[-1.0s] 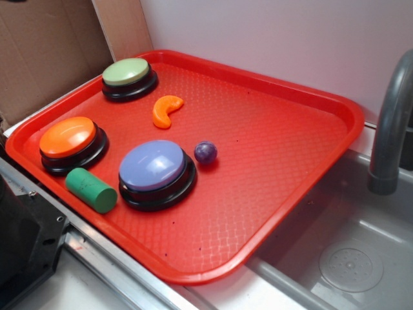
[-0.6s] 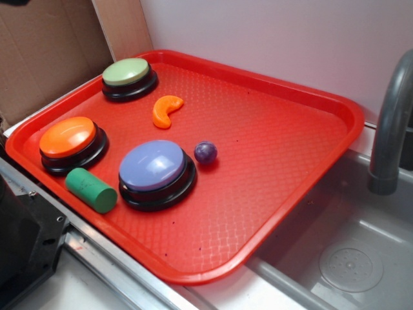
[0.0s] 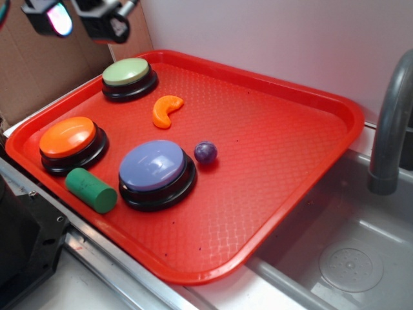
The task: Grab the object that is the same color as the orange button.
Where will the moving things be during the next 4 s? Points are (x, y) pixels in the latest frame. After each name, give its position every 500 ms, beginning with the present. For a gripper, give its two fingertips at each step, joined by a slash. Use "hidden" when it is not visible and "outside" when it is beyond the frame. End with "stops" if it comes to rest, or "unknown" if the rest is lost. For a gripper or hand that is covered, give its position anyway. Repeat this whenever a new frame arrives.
orange toy fruit slice: (165, 110) (165, 110) (164, 110) (162, 110) (160, 108) (158, 103) (156, 77) (154, 50) (152, 34)
robot's right gripper: (66, 37)/(111, 40) (105, 76)/(151, 74) (127, 99)/(170, 95) (135, 114)/(176, 111) (146, 115)/(173, 112) (147, 116)/(169, 114) (140, 109)/(162, 107) (140, 64)/(164, 62) (152, 24)/(178, 22)

